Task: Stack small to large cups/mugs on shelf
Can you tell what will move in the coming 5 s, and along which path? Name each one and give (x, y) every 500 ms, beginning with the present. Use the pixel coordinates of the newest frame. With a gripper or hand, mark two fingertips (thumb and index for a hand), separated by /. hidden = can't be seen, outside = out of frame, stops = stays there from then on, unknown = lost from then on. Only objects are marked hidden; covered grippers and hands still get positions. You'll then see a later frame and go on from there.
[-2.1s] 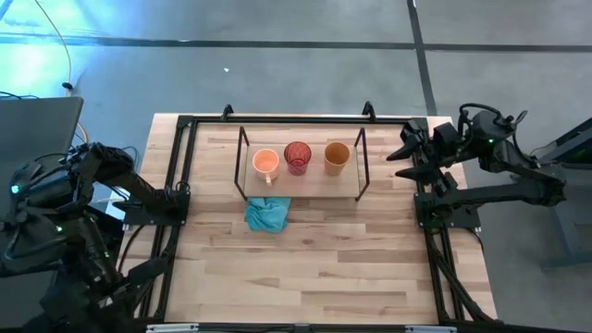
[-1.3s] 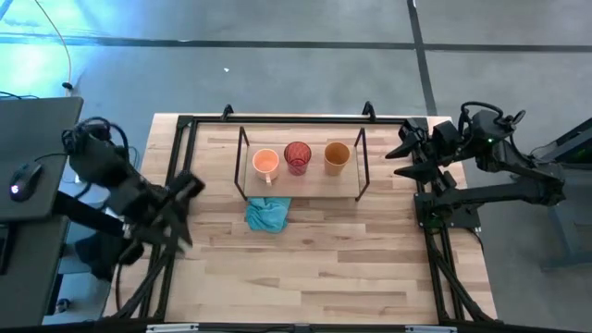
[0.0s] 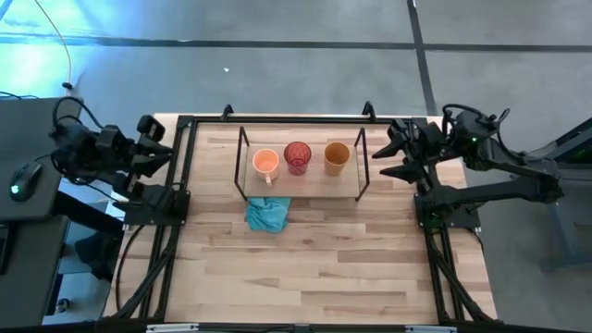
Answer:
robot's left gripper: (177, 152)/(176, 156) (161, 148)/(159, 152) (172, 149)/(171, 153) (191, 165)/(189, 169) (198, 187)/(196, 191) (200, 190)/(200, 191) (198, 186)/(198, 187) (220, 189)/(220, 190) (226, 211)/(226, 212) (226, 221)/(225, 222) (227, 213)/(227, 214)
robot's right gripper: (381, 171)/(374, 158) (368, 171)/(361, 158) (362, 171)/(355, 158) (362, 171)/(355, 157) (362, 171)/(355, 158) (360, 172)/(354, 159) (344, 176)/(338, 164) (344, 177)/(338, 165) (345, 181)/(338, 168) stops

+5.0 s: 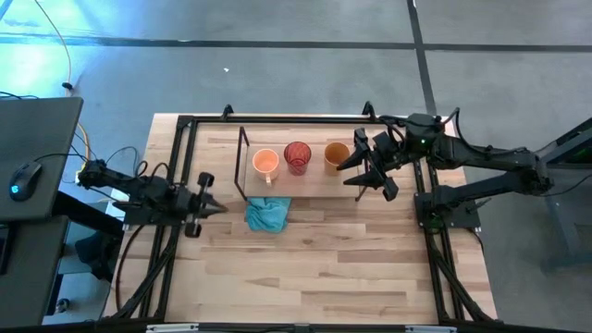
robot's left gripper: (227, 213)/(227, 214) (226, 198)/(226, 199) (229, 193)/(229, 194) (233, 188)/(233, 188) (231, 194)/(231, 195) (233, 196)/(233, 197) (235, 200)/(235, 201) (235, 188)/(235, 189) (228, 180)/(228, 181) (230, 182)/(230, 183) (233, 189)/(233, 190)

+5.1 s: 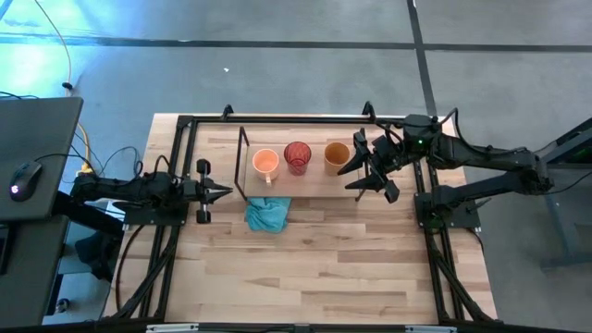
robot's right gripper: (346, 187)/(339, 175) (346, 185)/(339, 172) (356, 175)/(351, 162) (362, 182)/(359, 167) (364, 191)/(361, 177) (405, 184)/(403, 170) (425, 187)/(423, 172) (450, 183)/(450, 167) (469, 180)/(469, 165) (468, 173)/(467, 158) (398, 185)/(395, 173)

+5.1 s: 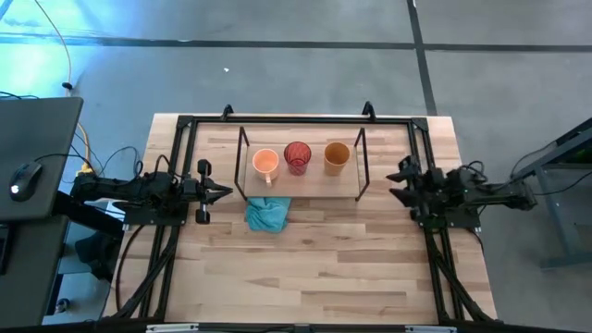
human hand: outside outside outside outside outside outside outside (2, 199)/(13, 194) (5, 193)/(18, 189) (11, 183)/(26, 180) (16, 172)/(35, 172)
robot's right gripper: (390, 189)/(387, 177) (376, 195)/(374, 185) (373, 203)/(371, 192) stops

